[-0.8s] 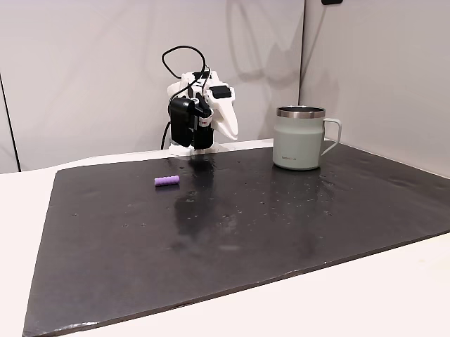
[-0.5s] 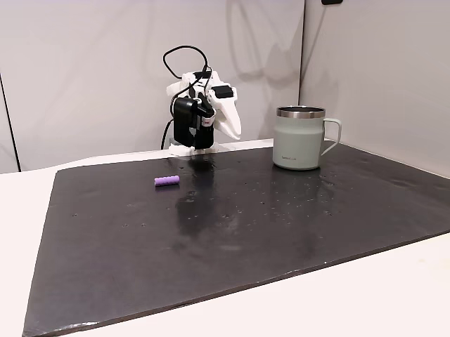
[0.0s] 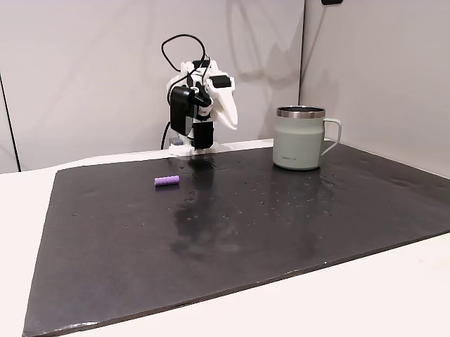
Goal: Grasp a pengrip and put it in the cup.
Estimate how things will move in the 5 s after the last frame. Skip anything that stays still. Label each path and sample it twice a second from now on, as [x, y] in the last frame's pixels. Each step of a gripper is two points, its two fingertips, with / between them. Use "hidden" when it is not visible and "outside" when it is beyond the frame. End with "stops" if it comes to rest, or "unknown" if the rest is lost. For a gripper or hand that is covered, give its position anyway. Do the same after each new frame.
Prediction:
purple pen grip: [167, 181] [167, 181] [167, 181] [167, 181] [166, 178] [165, 172] [163, 165] [176, 86] [243, 82] [304, 86] [304, 97]
white robot gripper: [236, 125]/[235, 129] [192, 123]/[193, 123] [167, 136]/[168, 132] [167, 167]/[168, 160] [165, 179]/[166, 172] [166, 173]/[167, 168] [168, 168]/[168, 164] [182, 88]/[182, 86] [249, 84]/[244, 83] [309, 84]/[303, 86] [309, 95]/[302, 98]

